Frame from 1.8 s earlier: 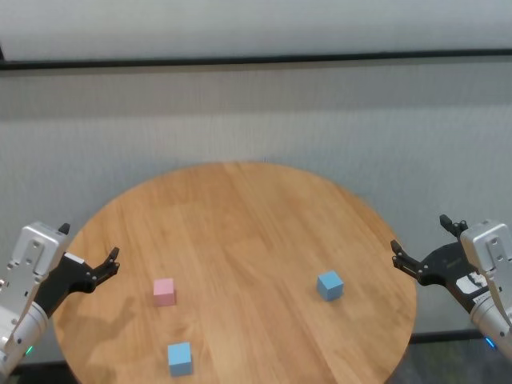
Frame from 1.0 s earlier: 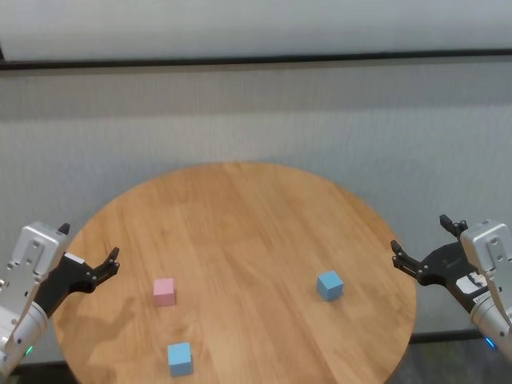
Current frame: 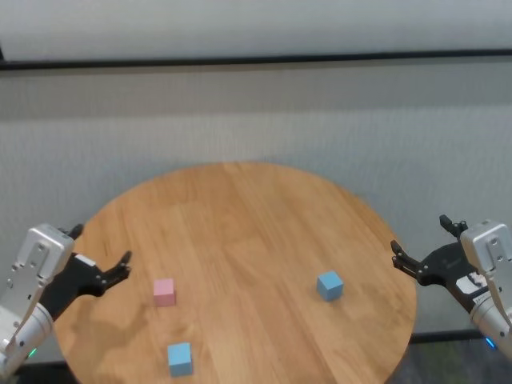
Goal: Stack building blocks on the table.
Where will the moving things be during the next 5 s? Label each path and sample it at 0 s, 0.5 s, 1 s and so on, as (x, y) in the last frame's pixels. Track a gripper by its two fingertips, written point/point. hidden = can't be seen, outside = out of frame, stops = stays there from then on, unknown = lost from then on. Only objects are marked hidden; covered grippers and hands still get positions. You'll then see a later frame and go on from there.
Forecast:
robot's left gripper: (85, 219)/(129, 246) (117, 222)/(156, 258) (122, 223)/(156, 264) (122, 231)/(153, 274) (137, 249)/(163, 294) (149, 267)/(170, 315) (158, 280)/(175, 329) (170, 293)/(185, 343) (177, 310)/(192, 361) (182, 318)/(197, 368) (185, 319)/(200, 368)

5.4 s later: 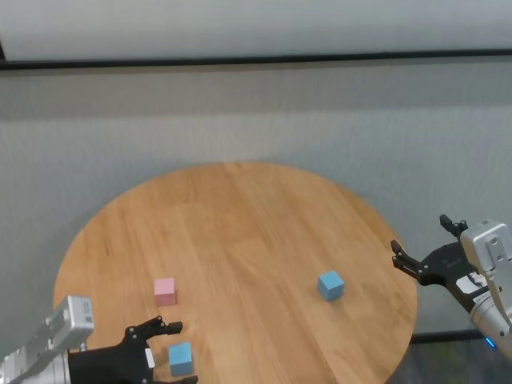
robot's left gripper: (186, 319)/(201, 368) (188, 318)/(203, 366) (183, 313)/(200, 359) (179, 307)/(197, 353) (181, 313)/(198, 359) (183, 320)/(199, 366) (184, 323)/(200, 370) (186, 326)/(201, 373) (187, 329)/(202, 374) (189, 334)/(202, 371) (189, 339)/(197, 362)

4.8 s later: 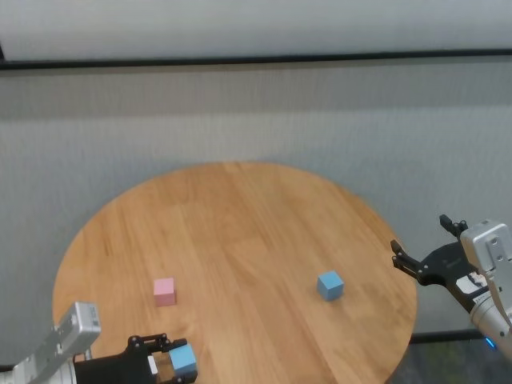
light blue cube: (183, 360) (192, 344) (201, 327) (213, 314) (228, 306) (244, 298) (254, 291) (252, 290) (251, 292) (251, 297) (250, 302)
robot's left gripper: (190, 337)/(199, 365) (188, 335)/(195, 354) (197, 309)/(204, 328) (220, 291)/(228, 310) (234, 276)/(242, 294) (248, 273)/(257, 290) (257, 269)/(266, 285) (256, 269)/(265, 284) (257, 279)/(267, 294) (257, 281)/(266, 296) (252, 275)/(264, 295)

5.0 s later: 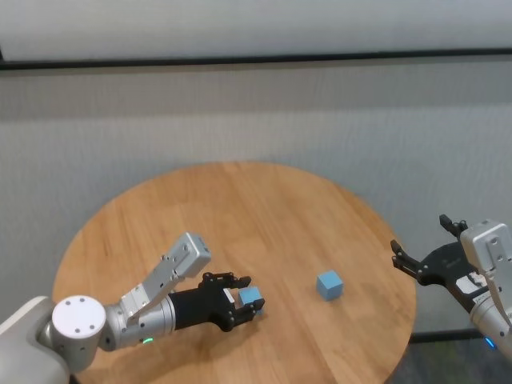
robot's left gripper: (252, 275)/(264, 295) (235, 256)/(256, 286) (186, 235)/(213, 270) (141, 235)/(171, 273) stops
robot's right gripper: (394, 241)/(438, 219) (394, 241)/(438, 219) (394, 241)/(438, 219) (390, 243)/(434, 220) (373, 253)/(416, 230) (353, 268)/(394, 249) (332, 278)/(372, 261) (323, 287)/(363, 269) (322, 291)/(361, 275) (319, 295)/(358, 278) (315, 295)/(354, 278)

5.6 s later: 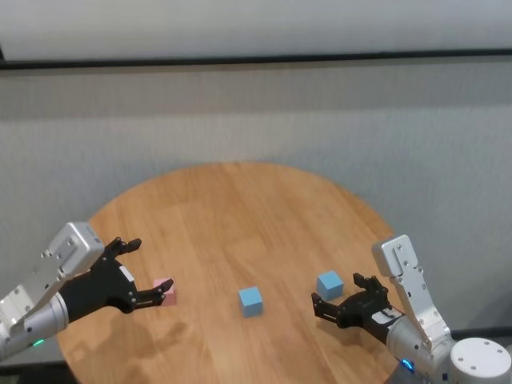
light blue cube: (330, 286) (330, 286) (330, 286) (330, 286) (330, 286) (331, 285) (333, 284) (329, 272) (315, 263) (289, 262) (272, 268)
robot's right gripper: (313, 295)/(351, 278) (310, 295)/(348, 278) (309, 295)/(347, 278) (311, 295)/(349, 278) (315, 293)/(348, 279) (321, 290)/(343, 281) (327, 287)/(342, 281) (326, 278)/(341, 273) (310, 266)/(324, 259) (283, 268)/(296, 260) (267, 280)/(279, 270)

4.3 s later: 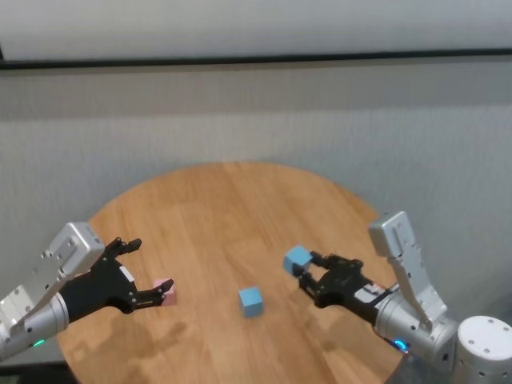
light blue cube: (298, 261) (275, 265) (267, 274) (258, 283) (254, 284) (253, 286) (254, 288) (254, 288) (252, 289) stops
robot's right gripper: (293, 266)/(306, 258) (272, 274)/(285, 265) (260, 288)/(273, 278) (255, 291)/(267, 280) (251, 290)/(263, 279) (251, 293)/(263, 282) (251, 295)/(263, 284) (250, 295)/(262, 285) stops

